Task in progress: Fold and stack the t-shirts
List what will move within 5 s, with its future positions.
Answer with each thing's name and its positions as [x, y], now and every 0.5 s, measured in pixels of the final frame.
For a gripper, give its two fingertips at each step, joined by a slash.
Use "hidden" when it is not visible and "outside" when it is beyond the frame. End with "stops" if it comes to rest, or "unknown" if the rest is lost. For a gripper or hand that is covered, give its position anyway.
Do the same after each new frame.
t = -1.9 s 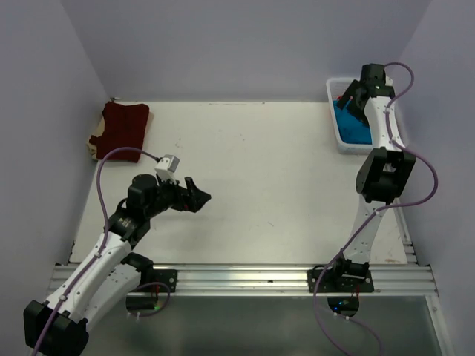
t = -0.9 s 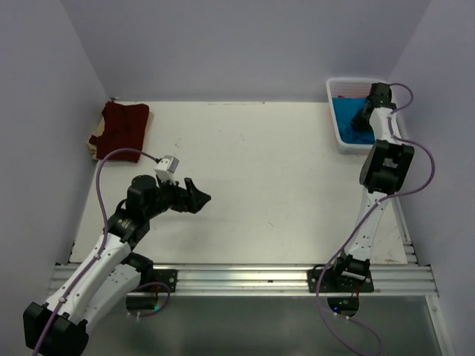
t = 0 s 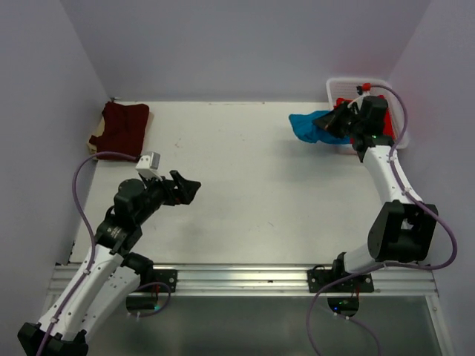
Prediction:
teal t-shirt: [321, 128] [244, 171] [261, 173] [278, 175] [275, 174] [274, 174] [267, 175] [230, 182] [233, 171] [239, 178] [233, 177]
robot's left gripper: [178, 181]/[199, 183] [164, 183]/[186, 182] [190, 195]/[210, 196] [226, 194]/[245, 207] [237, 191]/[252, 211] [259, 190]/[265, 198] [244, 169]/[244, 169] [224, 150]/[224, 150] [229, 112]/[229, 112] [248, 125]/[248, 125] [189, 113]/[189, 113]
robot's right gripper: [314, 122]/[314, 122] [272, 159]/[272, 159] [295, 161]/[295, 161] [287, 168]/[287, 168] [281, 165]/[281, 165] [281, 167]/[281, 167] [291, 165]/[291, 165] [291, 167]/[305, 175] [281, 179]/[294, 182] stops

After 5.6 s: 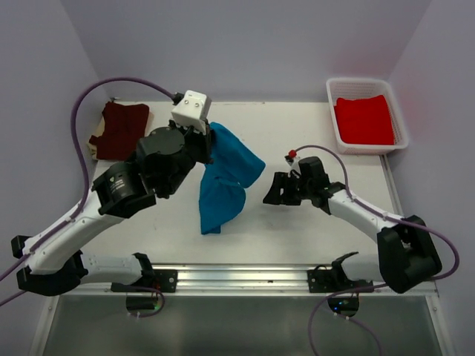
teal t-shirt: [226, 175] [218, 177] [209, 180] [205, 188] [217, 212] [232, 214] [229, 216] stops
robot's left gripper: [215, 128]/[215, 128] [194, 128]/[195, 128] [185, 140]/[186, 140] [175, 150]/[175, 150] [169, 198]/[172, 198] [164, 211]/[192, 206] [219, 208]/[239, 225] [224, 218]/[236, 231] [222, 226]/[232, 234] [220, 220]/[232, 230] [224, 224]/[229, 228]
robot's right gripper: [264, 201]/[275, 201] [240, 198]/[249, 197] [227, 191]/[233, 190] [245, 195]/[245, 195] [278, 178]/[278, 178] [307, 171]/[307, 171] [303, 174]/[303, 174] stops

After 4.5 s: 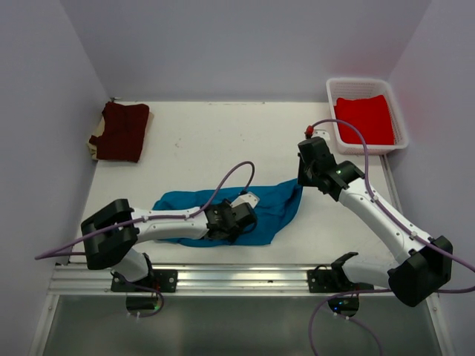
teal t-shirt: [229, 216] [229, 216] [229, 216] [229, 216] [229, 216] [228, 216] [231, 216] [229, 202] [226, 189] [231, 194] [197, 160]
robot's left gripper: [219, 221]/[232, 231] [224, 224]/[229, 228] [221, 225]/[230, 232] [220, 222]/[231, 229] [223, 223]/[230, 227] [226, 226]/[226, 226] [216, 190]/[216, 190] [166, 163]/[166, 163] [90, 140]/[90, 140] [157, 95]/[157, 95] [89, 158]/[89, 158]
robot's right gripper: [303, 176]/[303, 176] [303, 177]/[303, 177] [304, 177]/[304, 177] [303, 178]/[303, 178] [303, 179]/[303, 179] [304, 179]/[304, 179] [305, 178]/[305, 178] [319, 158]/[319, 158] [393, 149]/[393, 149] [318, 119]/[318, 119] [383, 147]/[383, 147]

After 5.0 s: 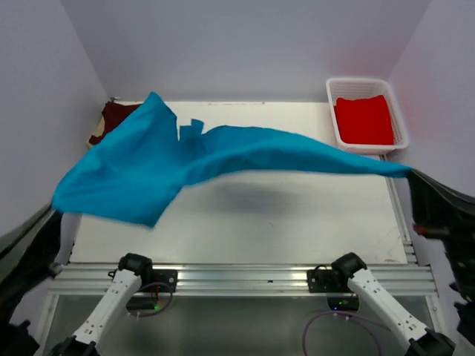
teal t-shirt: [197, 159] [244, 238] [245, 223] [246, 207] [254, 171] stops
robot's left gripper: [63, 193]/[63, 193] [138, 121]/[138, 121] [164, 144]/[164, 144] [166, 130]/[166, 130] [168, 100]/[189, 100] [193, 121]/[213, 121] [204, 168]/[204, 168] [198, 184]/[198, 184] [184, 184]/[184, 184] [169, 166]/[169, 166] [194, 190]/[194, 190]
robot's right gripper: [409, 162]/[409, 162] [349, 128]/[349, 128] [319, 166]/[319, 166] [328, 147]/[328, 147] [324, 116]/[339, 121] [302, 135]/[304, 135] [304, 160]/[304, 160] [301, 177]/[301, 177] [306, 181]/[306, 181] [310, 181]/[310, 181] [311, 182]/[311, 182]

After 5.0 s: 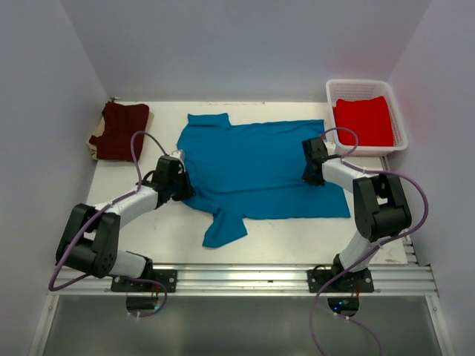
teal t-shirt: [256, 171] [256, 171] [255, 173] [255, 174] [255, 174] [255, 174] [246, 161] stops
robot's left gripper: [195, 193]/[195, 193] [194, 195]/[194, 195] [172, 173]/[172, 173] [209, 185]/[209, 185] [216, 188]/[216, 188] [201, 168]/[201, 168] [195, 153]/[195, 153] [189, 128]/[200, 127] [197, 208]/[208, 210] [207, 226]/[222, 231] [204, 231]/[218, 236]
robot's right gripper: [311, 182]/[311, 182] [312, 182]/[312, 182] [312, 183]/[312, 183] [312, 185]/[312, 185] [309, 172]/[309, 172] [301, 165]/[301, 165] [292, 148]/[292, 148] [288, 151]/[289, 151] [291, 165]/[302, 167] [295, 174]/[308, 176] [299, 175]/[310, 177]

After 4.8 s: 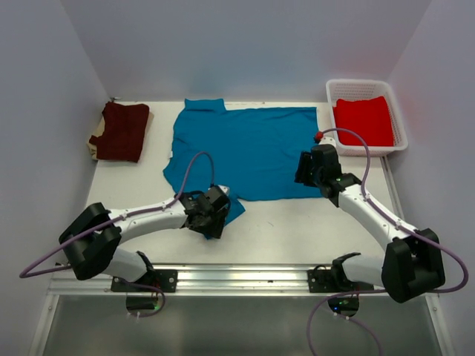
teal t-shirt: [246, 157] [246, 157] [243, 162] [240, 168] [238, 171] [238, 171] [238, 171] [239, 171] [239, 172] [238, 169] [240, 161]
robot's left gripper: [204, 230]/[219, 235] [211, 234]/[211, 234] [203, 235]/[203, 235] [187, 239]/[187, 239] [185, 240]/[185, 240] [185, 240]/[185, 240] [185, 240]/[185, 240] [184, 240]/[184, 240] [184, 238]/[184, 238] [184, 221]/[184, 221] [177, 189]/[177, 189]
robot's right gripper: [297, 174]/[309, 176] [309, 177]/[310, 177] [328, 189]/[343, 197] [332, 197]/[345, 206] [328, 206]/[336, 212] [325, 208]/[333, 214] [324, 210]/[335, 219] [332, 214]/[334, 215] [334, 210]/[334, 210] [333, 197]/[333, 197] [326, 170]/[326, 170]

